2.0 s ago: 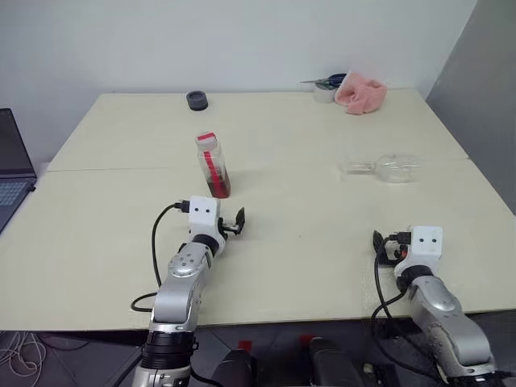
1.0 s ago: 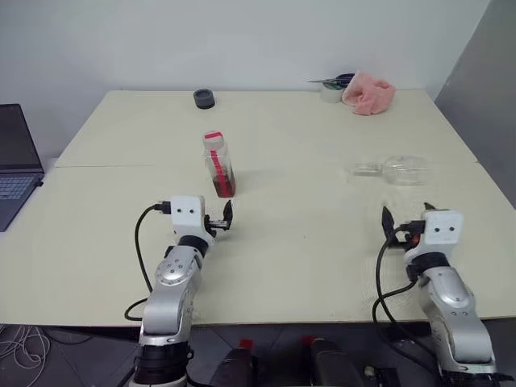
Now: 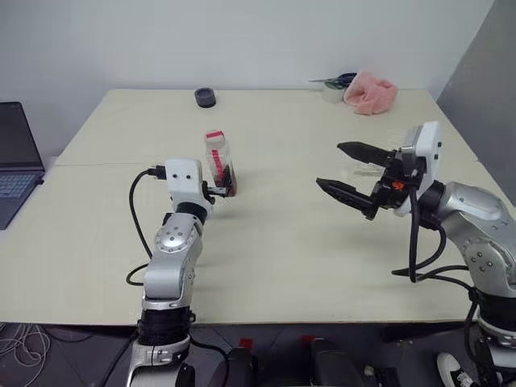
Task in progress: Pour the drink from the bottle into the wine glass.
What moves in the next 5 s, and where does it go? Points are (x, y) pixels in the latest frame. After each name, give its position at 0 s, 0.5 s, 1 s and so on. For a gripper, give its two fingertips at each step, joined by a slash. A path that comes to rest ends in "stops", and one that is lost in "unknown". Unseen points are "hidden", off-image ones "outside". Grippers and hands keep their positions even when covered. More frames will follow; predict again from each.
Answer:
clear drink bottle with red tape: (221, 165) (223, 165) (223, 164) (223, 164) (235, 165) (282, 172) (300, 185) (301, 185) (300, 185) (296, 195) (296, 183)
white bottle cap with red stripe: (214, 138) (216, 137) (217, 137) (217, 137) (230, 138) (283, 144) (303, 156) (304, 156) (303, 157) (299, 168) (298, 156)
left gripper: (182, 167)/(227, 164) (191, 158)/(234, 156) (196, 151)/(239, 150) (200, 148)/(240, 146) (218, 148)/(246, 147) (270, 153)/(299, 159) (291, 164)/(319, 175) (291, 164)/(319, 175) (291, 164)/(318, 177) (290, 170)/(316, 187) (290, 162)/(315, 177)
right gripper: (316, 179)/(337, 145) (312, 180)/(332, 147) (311, 178)/(331, 148) (312, 176)/(334, 147) (306, 170)/(330, 142) (290, 157)/(318, 131) (293, 147)/(323, 127) (284, 160)/(310, 139) (292, 154)/(306, 143) (296, 148)/(303, 145) (290, 149)/(305, 135)

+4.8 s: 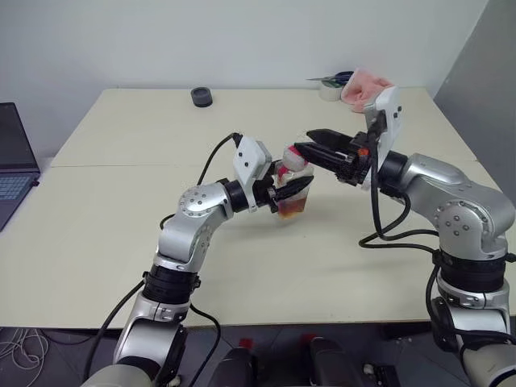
clear drink bottle with red tape: (293, 184) (300, 183) (302, 182) (301, 185) (298, 194) (294, 192) (297, 187) (301, 185) (301, 193) (298, 198) (290, 193)
left gripper: (289, 161)/(314, 177) (293, 162)/(318, 179) (295, 163)/(320, 180) (296, 162)/(322, 180) (301, 169)/(321, 191) (295, 165)/(315, 189) (295, 162)/(316, 184) (299, 162)/(319, 183) (304, 167)/(323, 190) (304, 172)/(322, 196) (293, 168)/(312, 191)
right gripper: (293, 144)/(306, 133) (284, 156)/(303, 137) (280, 159)/(302, 137) (286, 156)/(301, 140) (283, 166)/(288, 145) (295, 174)/(308, 145) (283, 163)/(305, 136) (272, 154)/(290, 134) (275, 161)/(283, 138) (282, 182)/(288, 148) (279, 176)/(297, 142)

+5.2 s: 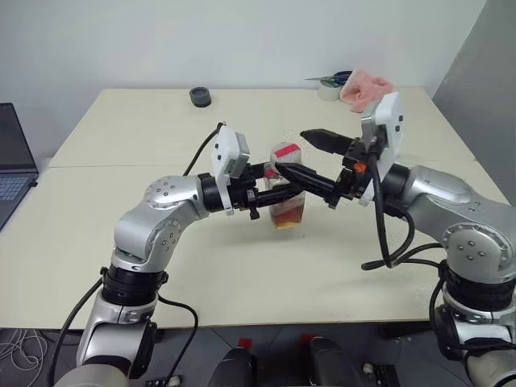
clear drink bottle with red tape: (286, 189) (289, 188) (289, 192) (288, 208) (294, 196) (298, 191) stops
white bottle cap with red stripe: (285, 156) (288, 155) (288, 158) (286, 174) (292, 162) (296, 155) stops
left gripper: (287, 164)/(306, 185) (290, 164)/(310, 184) (292, 168)/(311, 190) (294, 185)/(310, 210) (297, 171)/(316, 193) (299, 166)/(320, 187) stops
right gripper: (274, 164)/(300, 134) (272, 158)/(290, 136) (270, 161)/(281, 141) (272, 183)/(275, 154) (288, 170)/(304, 135) (269, 161)/(292, 128) (279, 159)/(302, 126) (288, 156)/(311, 124) (281, 159)/(305, 127) (287, 162)/(310, 129) (309, 157)/(333, 128)

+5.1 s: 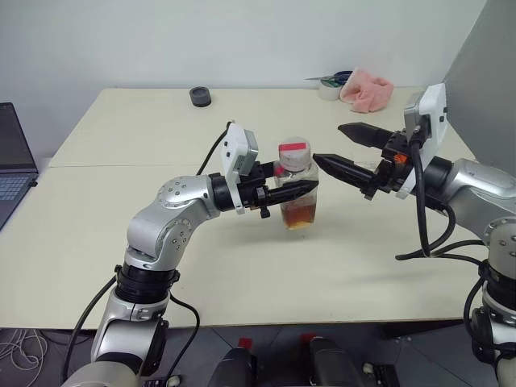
clear drink bottle with red tape: (297, 188) (297, 188) (298, 189) (300, 190) (299, 193) (296, 198) (291, 202) (290, 200) (294, 193) (291, 190) (268, 176)
white bottle cap with red stripe: (294, 152) (294, 152) (296, 153) (299, 153) (299, 157) (303, 149) (333, 111) (381, 184) (394, 224) stops
left gripper: (297, 162)/(318, 182) (297, 162)/(318, 182) (299, 163)/(320, 184) (301, 165)/(323, 186) (302, 168)/(322, 190) (301, 174)/(319, 197) (297, 178)/(314, 202) (294, 177)/(312, 199) (298, 169)/(317, 191) (293, 166)/(313, 187) (264, 154)/(288, 169)
right gripper: (313, 156)/(338, 127) (315, 185)/(333, 153) (298, 170)/(313, 144) (281, 158)/(292, 138) (277, 162)/(286, 141) (282, 156)/(288, 134) (311, 114)/(321, 99) (364, 183)/(381, 175) (382, 218)/(406, 215) (374, 208)/(406, 198) (348, 191)/(377, 168)

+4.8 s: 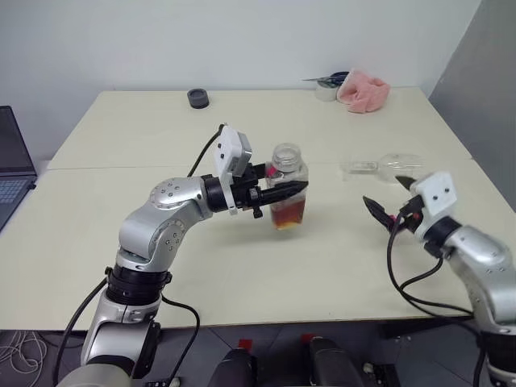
clear drink bottle with red tape: (287, 187) (240, 159) (208, 153) (197, 155) (194, 155) (193, 155) (193, 155) (192, 156) (189, 157) (187, 157) (184, 158)
left gripper: (287, 163)/(309, 183) (229, 141)/(256, 148) (191, 136)/(220, 137) (178, 138)/(206, 138) (168, 138)/(207, 137) (164, 145)/(209, 144) (165, 165)/(211, 164) (216, 169)/(251, 181) (256, 176)/(282, 202) (261, 178)/(286, 204) (264, 177)/(289, 203)
right gripper: (363, 197)/(396, 177) (325, 182)/(348, 154) (305, 178)/(325, 146) (302, 177)/(322, 146) (300, 177)/(320, 145) (299, 177)/(320, 147) (302, 181)/(325, 156) (327, 180)/(354, 172) (364, 170)/(385, 180) (364, 161)/(377, 182) (362, 156)/(371, 180)

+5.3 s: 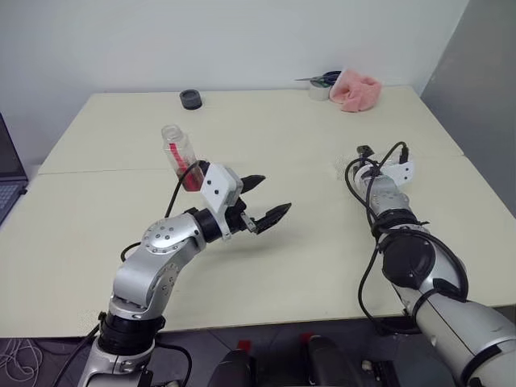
clear wine glass: (379, 167) (377, 166) (382, 168) (382, 165) (353, 123) (327, 123) (330, 151) (321, 156) (265, 153) (262, 156) (268, 159)
left gripper: (266, 177)/(292, 203) (267, 175)/(293, 202) (268, 175)/(293, 202) (271, 176)/(297, 204) (254, 200)/(283, 223) (226, 212)/(259, 229) (214, 209)/(249, 225) (223, 215)/(255, 232) (193, 214)/(228, 227) (184, 213)/(220, 225) (183, 213)/(220, 225)
right gripper: (362, 153)/(368, 179) (352, 152)/(359, 178) (359, 155)/(365, 178) (367, 160)/(370, 170) (339, 137)/(347, 142) (318, 146)/(328, 146) (321, 170)/(331, 169) (312, 175)/(321, 173) (263, 173)/(273, 170) (259, 175)/(269, 172) (265, 177)/(275, 174)

